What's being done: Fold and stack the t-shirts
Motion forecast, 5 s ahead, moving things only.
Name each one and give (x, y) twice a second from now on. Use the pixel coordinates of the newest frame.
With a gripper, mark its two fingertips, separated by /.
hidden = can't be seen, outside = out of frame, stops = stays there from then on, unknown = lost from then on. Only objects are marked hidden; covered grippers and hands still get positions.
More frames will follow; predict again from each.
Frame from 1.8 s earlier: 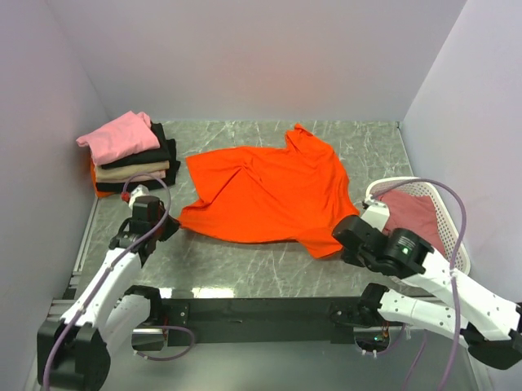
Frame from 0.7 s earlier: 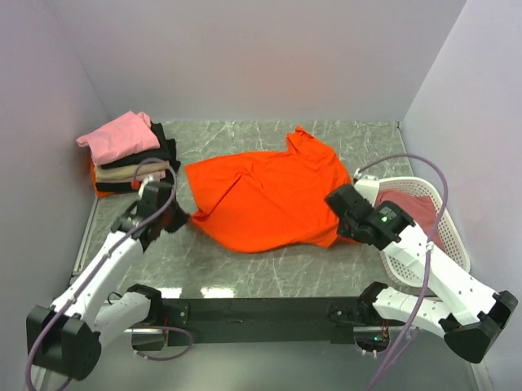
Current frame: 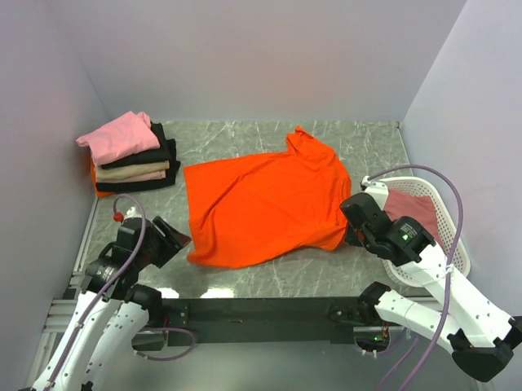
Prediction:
orange t-shirt: (268, 203) (267, 203) (266, 204) (262, 204) (259, 196) stops
robot's left gripper: (177, 250)/(189, 238) (189, 213)/(209, 197) (204, 182)/(224, 169) (200, 168)/(219, 156) (197, 156)/(216, 144) (178, 203)/(201, 189) (164, 241)/(180, 223) (172, 254)/(182, 242) (178, 250)/(178, 250) (180, 240)/(180, 240) (175, 231)/(175, 231)
robot's right gripper: (350, 232)/(350, 232) (346, 232)/(346, 232) (344, 235)/(344, 235) (343, 235)/(343, 235) (339, 234)/(339, 234) (333, 231)/(333, 231) (332, 235)/(332, 235) (332, 234)/(332, 234) (333, 234)/(333, 234) stops

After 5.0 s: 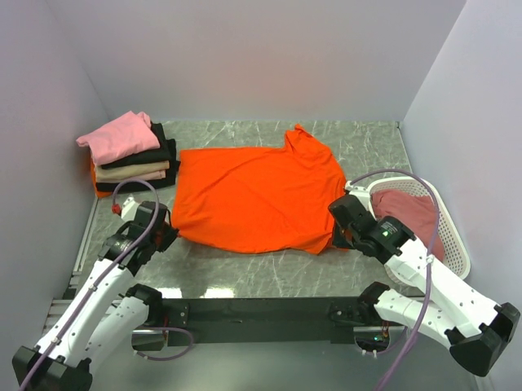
orange t-shirt: (261, 195) (263, 196) (265, 191) (266, 187) (266, 184) stops
robot's left gripper: (175, 232)/(175, 232) (182, 228)/(182, 228) (188, 207)/(188, 207) (190, 200)/(190, 200) (185, 197)/(185, 197) (184, 190)/(184, 190) (181, 191)/(182, 190) (191, 173)/(211, 162) (240, 199)/(261, 194) (239, 212)/(260, 207) (238, 213)/(259, 207)
robot's right gripper: (335, 237)/(335, 237) (334, 232)/(334, 232) (335, 204)/(335, 204) (335, 196)/(335, 196) (334, 184)/(334, 184) (333, 180)/(333, 180) (332, 181)/(332, 181) (325, 179)/(340, 179) (309, 202)/(319, 203) (305, 203)/(314, 204) (305, 185)/(305, 185)

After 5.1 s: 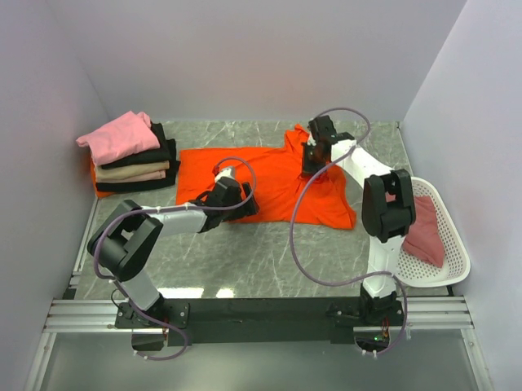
robot's left gripper: (238, 213)/(259, 207) (238, 213)/(259, 208) (227, 215)/(250, 210) (174, 222)/(196, 209) (162, 231)/(180, 214) (171, 223)/(178, 217) (171, 217)/(171, 217) (165, 216)/(165, 216) (154, 220)/(169, 205) (186, 198)/(205, 186) (202, 202)/(221, 192)
robot's right gripper: (302, 176)/(303, 176) (297, 177)/(309, 178) (331, 210)/(344, 213) (339, 214)/(353, 216) (340, 219)/(352, 222) (340, 223)/(350, 226) (342, 225)/(346, 226) (348, 226)/(348, 226) (347, 224)/(358, 227) (319, 191)/(331, 193) (308, 211)/(319, 213)

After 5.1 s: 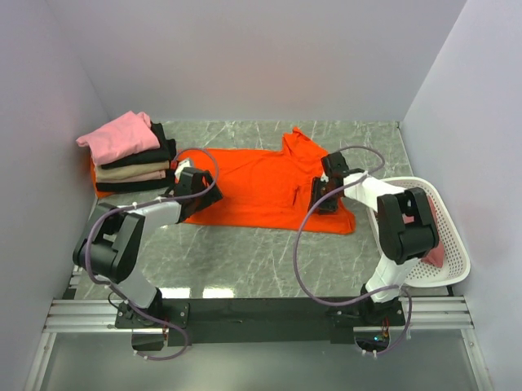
orange t-shirt: (262, 185) (264, 199) (264, 215) (263, 225) stops
robot's left gripper: (204, 204)/(222, 194) (204, 220)/(221, 209) (200, 240)/(217, 226) (187, 233)/(209, 217) (164, 197)/(183, 185) (168, 192)/(179, 184) (169, 192)/(175, 188) (172, 190)/(172, 190) stops
robot's right gripper: (308, 212)/(318, 214) (313, 225)/(323, 228) (316, 239)/(327, 242) (319, 241)/(331, 245) (316, 226)/(329, 230) (316, 231)/(329, 234) (316, 230)/(329, 233) (309, 169)/(322, 171) (294, 152)/(306, 152) (289, 155)/(301, 154) (292, 157)/(294, 157)

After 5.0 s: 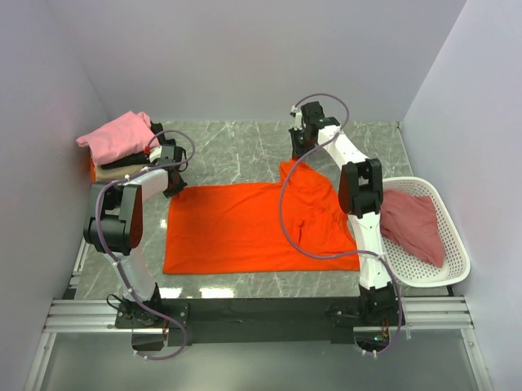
orange t-shirt: (263, 225) (264, 222) (264, 224) (263, 228) (263, 235) stops
robot's left gripper: (175, 190)/(175, 190) (175, 190)/(175, 190) (173, 190)/(173, 190) (170, 195)/(170, 195) (164, 205)/(164, 205) (165, 216)/(165, 216) (158, 229)/(173, 214) (177, 214)/(194, 202) stops
robot's right gripper: (292, 157)/(294, 157) (300, 140)/(300, 140) (307, 166)/(307, 166) (318, 187)/(318, 187) (331, 208)/(331, 208) (336, 217)/(336, 217) (333, 222)/(346, 222) (304, 215)/(315, 215) (299, 216)/(305, 216) (305, 224)/(305, 224) (302, 248)/(310, 247)

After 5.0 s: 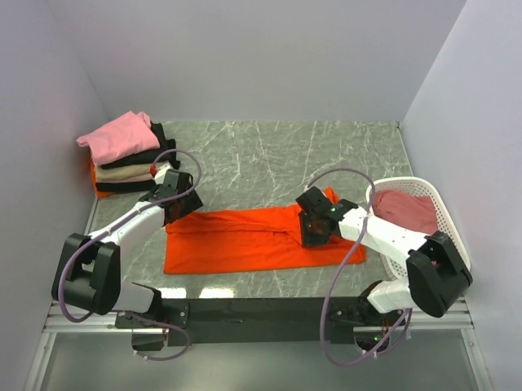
robot's left gripper: (179, 213)/(197, 203) (181, 215)/(199, 205) (180, 229)/(198, 219) (178, 233)/(196, 222) (178, 231)/(196, 221) (182, 226)/(200, 216) (194, 219)/(212, 209) (195, 222)/(212, 212) (193, 224)/(210, 213) (192, 224)/(210, 213) (188, 231)/(203, 217)
robot's right gripper: (302, 246)/(309, 245) (292, 237)/(304, 236) (270, 217)/(281, 215) (262, 218)/(273, 216) (257, 229)/(267, 227) (262, 236)/(272, 233) (287, 210)/(299, 209) (321, 183)/(332, 185) (326, 190)/(337, 192) (330, 193)/(330, 193) (342, 188)/(342, 188)

